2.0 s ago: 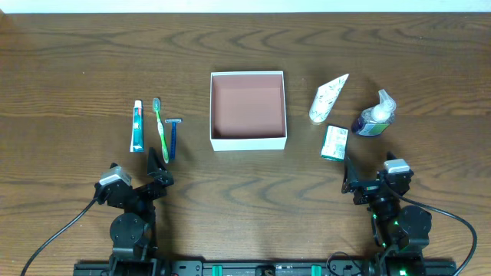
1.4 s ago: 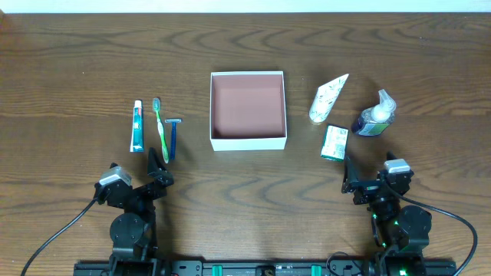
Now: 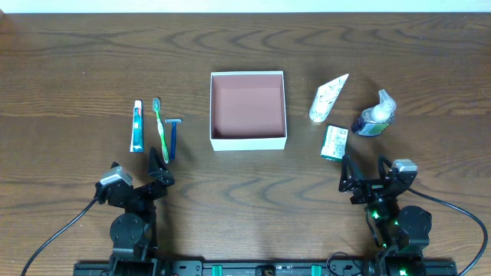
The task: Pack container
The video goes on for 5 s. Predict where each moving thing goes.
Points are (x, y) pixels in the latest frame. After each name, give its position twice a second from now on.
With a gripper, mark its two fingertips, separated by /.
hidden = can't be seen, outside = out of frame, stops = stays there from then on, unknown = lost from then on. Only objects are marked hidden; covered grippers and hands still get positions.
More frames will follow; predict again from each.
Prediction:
white tube with gold cap: (328, 99) (328, 99) (328, 99) (328, 99) (328, 99) (328, 99) (328, 99) (328, 100) (329, 101) (330, 95) (325, 74)
left gripper: (114, 162)/(153, 147) (107, 132)/(148, 123) (88, 90)/(124, 80) (81, 100)/(108, 86) stops
right gripper: (345, 156)/(382, 157) (348, 141)/(386, 145) (352, 121)/(353, 95) (352, 115)/(351, 90) (325, 86)/(328, 63) (318, 83)/(333, 61) (308, 79)/(338, 92) (320, 87)/(343, 99) (325, 91)/(339, 98) (326, 87)/(338, 92) (321, 67)/(335, 71)

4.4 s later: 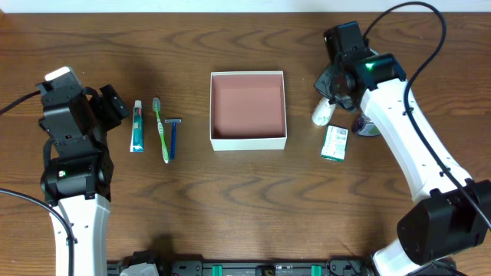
white box with pink interior: (249, 110) (249, 110) (249, 110) (249, 110) (249, 110) (248, 111) (236, 113) (231, 118) stops
white tube with gold cap: (330, 100) (329, 77) (287, 75) (255, 82) (247, 97) (244, 108) (228, 110) (229, 118) stops
right gripper: (326, 91)/(338, 97) (324, 70)/(338, 74) (293, 71)/(299, 64) (266, 77)/(268, 66) (251, 85)/(259, 84) (243, 93)/(256, 97) (231, 93)/(243, 99) (233, 100)/(245, 106) (247, 96)/(255, 94) (263, 89)/(267, 77) (274, 86)/(277, 66)

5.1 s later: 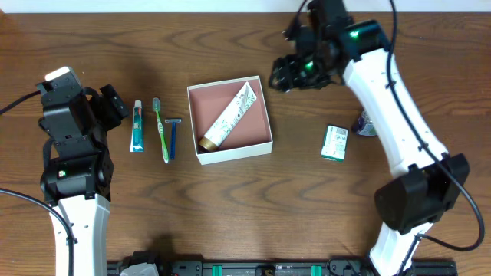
white box with pink interior: (230, 120) (230, 120) (230, 120) (244, 114) (257, 110) stops
white tube with gold cap: (228, 117) (228, 117) (228, 117) (243, 112) (256, 107) stops
right gripper: (275, 87)/(278, 67) (259, 92)/(260, 74) (256, 101)/(257, 84) (268, 98)/(269, 82) (278, 94)/(279, 77) (340, 89)/(344, 64) (384, 89)/(398, 71) (379, 95)/(395, 91) (374, 102)/(392, 111) (370, 101)/(387, 109) (364, 99)/(379, 106)

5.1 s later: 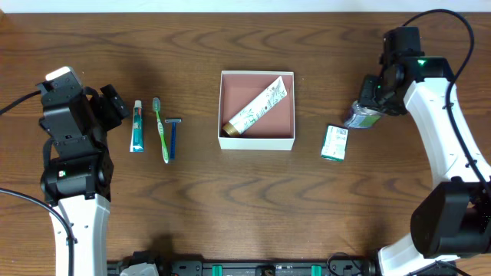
clear pump soap bottle: (366, 110) (311, 94) (262, 85) (246, 114) (247, 120) (251, 120) (258, 120) (271, 111) (263, 121) (265, 123) (267, 125)
right gripper: (363, 98)/(377, 105) (309, 83)/(324, 90) (260, 75)/(275, 81) (243, 102)/(259, 108) (244, 106)/(259, 113) (247, 109)/(262, 114) (251, 111)/(267, 114) (264, 102)/(280, 105) (260, 106)/(278, 110) (260, 107)/(280, 110) (260, 109)/(282, 109)

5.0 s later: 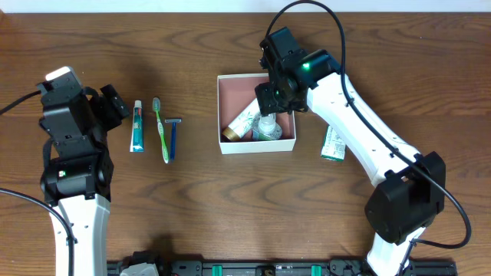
clear pump soap bottle: (267, 125) (267, 125) (267, 125) (268, 124) (271, 123) (279, 120) stops
right gripper: (260, 109)/(282, 109) (252, 113)/(274, 111) (237, 130)/(258, 123) (240, 135)/(258, 127) (243, 134)/(260, 126) (248, 131)/(265, 124) (240, 122)/(259, 115) (310, 98)/(311, 72) (314, 117)/(331, 108) (318, 136)/(350, 144) (322, 141)/(349, 149)

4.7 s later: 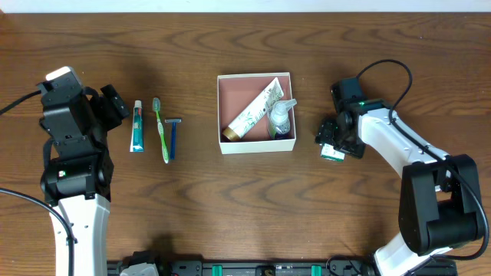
small green and white carton: (335, 143) (335, 143) (339, 132) (297, 85) (244, 81) (239, 90) (233, 100) stops
left gripper: (81, 100)/(108, 86) (81, 100)/(108, 86) (81, 100)/(108, 86) (81, 100)/(108, 86) (81, 100)/(108, 86) (81, 100)/(108, 86) (81, 100)/(108, 86) (92, 107)/(122, 94) (105, 113)/(138, 103) (112, 111)/(146, 108) (121, 121)/(144, 118)
right gripper: (319, 140)/(352, 150) (324, 142)/(348, 148) (327, 129)/(351, 136) (291, 103)/(291, 78) (241, 100)/(239, 77) (247, 93)/(245, 72) (253, 86)/(252, 66) (316, 79)/(325, 54) (379, 72)/(396, 44) stops

